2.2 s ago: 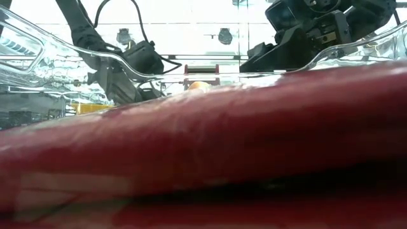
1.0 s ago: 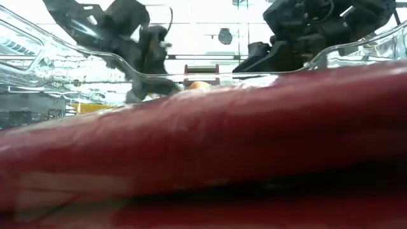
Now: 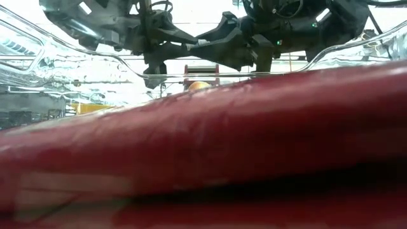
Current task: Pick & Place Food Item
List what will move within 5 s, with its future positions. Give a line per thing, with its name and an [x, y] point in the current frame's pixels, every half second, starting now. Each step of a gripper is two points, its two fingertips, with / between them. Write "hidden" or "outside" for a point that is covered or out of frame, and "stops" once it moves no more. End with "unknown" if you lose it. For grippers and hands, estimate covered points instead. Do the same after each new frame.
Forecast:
small bottle with white cap: [195, 45] [195, 50] [219, 45] [262, 52] hidden hidden hidden hidden hidden hidden hidden
robot's left gripper: [196, 50]/[196, 44] [196, 51]/[195, 41] [198, 66]/[200, 45] [191, 87]/[197, 72] [191, 88]/[197, 74] [186, 96]/[193, 83] [159, 127]/[167, 127] [166, 145]/[172, 149] [169, 148]/[174, 151] [166, 146]/[167, 147] [167, 109]/[168, 108]
robot's right gripper: [193, 50]/[190, 44] [192, 46]/[191, 44] [205, 56]/[203, 54] [275, 61]/[268, 64] [304, 90]/[296, 93] [299, 72]/[282, 83] [287, 68]/[271, 78] [286, 65]/[270, 75] [281, 70]/[267, 78] [281, 70]/[267, 78] [262, 84]/[255, 87]

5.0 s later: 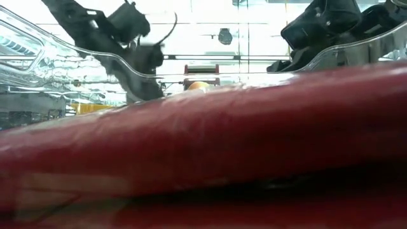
small bottle with white cap: hidden [198, 56] [201, 50] [205, 41] [211, 40] [211, 39] [212, 28] [213, 22] [213, 24] stops
robot's left gripper: [167, 109]/[168, 108] [193, 54]/[193, 49] [199, 53]/[199, 47] [203, 42]/[203, 35] [210, 45]/[210, 38] [210, 42]/[210, 35] [209, 37]/[209, 29] [210, 26]/[210, 18] [210, 29]/[209, 21] stops
robot's right gripper: [262, 84]/[255, 87] [240, 73]/[236, 63] [211, 52]/[207, 42] [211, 44]/[207, 36] [211, 40]/[208, 34] [211, 39]/[209, 36] [212, 44]/[210, 42] [213, 48]/[209, 40] [211, 35]/[207, 28] [211, 31]/[208, 26] [211, 27]/[208, 22]

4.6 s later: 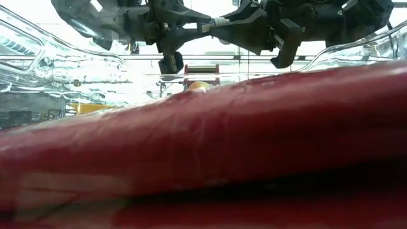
small bottle with white cap: [212, 25] [212, 27] [213, 29] [216, 32] [249, 17] hidden hidden hidden hidden hidden hidden
robot's left gripper: [209, 29]/[209, 22] [209, 32]/[208, 24] [209, 33]/[208, 25] [211, 41]/[208, 19] [195, 83]/[200, 66] [181, 101]/[188, 90] [177, 120]/[186, 114] [170, 149]/[182, 150] [173, 156]/[179, 156] [185, 98]/[188, 94] [215, 50]/[215, 43]
robot's right gripper: [211, 30]/[208, 26] [211, 25]/[208, 20] [211, 29]/[209, 26] [213, 37]/[211, 35] [259, 23]/[253, 27] [290, 91]/[282, 95] [283, 71]/[260, 86] [276, 58]/[257, 72] [276, 60]/[258, 73] [247, 87]/[240, 82] [226, 56]/[222, 46]

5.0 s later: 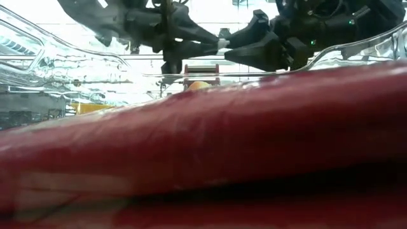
small bottle with white cap: [216, 46] [223, 45] [229, 43] [235, 41] hidden hidden hidden hidden hidden hidden hidden
robot's left gripper: [215, 50]/[215, 43] [229, 45]/[230, 38] [229, 45]/[230, 36] [212, 45]/[212, 30] [188, 42]/[190, 34] [176, 46]/[178, 36] [138, 19]/[135, 8] [108, 47]/[102, 37] [102, 55]/[95, 46] [101, 61]/[95, 53] [101, 61]/[95, 53]
robot's right gripper: [226, 56]/[222, 46] [224, 44]/[219, 35] [223, 42]/[221, 39] [232, 43]/[229, 42] [271, 84]/[265, 87] [282, 78]/[263, 93] [333, 8]/[308, 35] outside/[326, 18] [333, 40]/[319, 53] [334, 58]/[319, 68] [334, 58]/[319, 69]

